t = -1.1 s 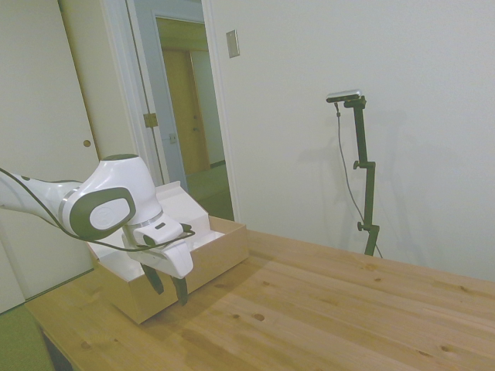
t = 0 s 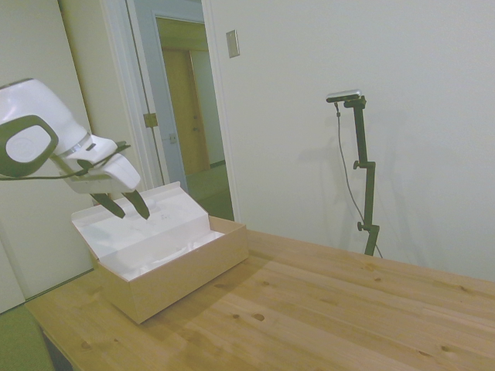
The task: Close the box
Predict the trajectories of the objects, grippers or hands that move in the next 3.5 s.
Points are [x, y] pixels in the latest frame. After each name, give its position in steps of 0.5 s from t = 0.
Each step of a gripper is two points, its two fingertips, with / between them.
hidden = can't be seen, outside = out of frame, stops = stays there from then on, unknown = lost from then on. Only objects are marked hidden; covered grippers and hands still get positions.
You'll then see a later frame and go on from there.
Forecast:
cardboard box with hinged lid: [161, 251] [161, 251] [161, 251] [161, 251] [161, 251] [162, 246] [167, 252] [172, 264]
gripper: [145, 210]/[123, 211] [121, 174]/[98, 179] [104, 169]/[81, 179] [116, 177]/[96, 188] [118, 203]/[99, 215] [138, 192]/[122, 204] [194, 191]/[176, 200] [213, 254]/[191, 253]

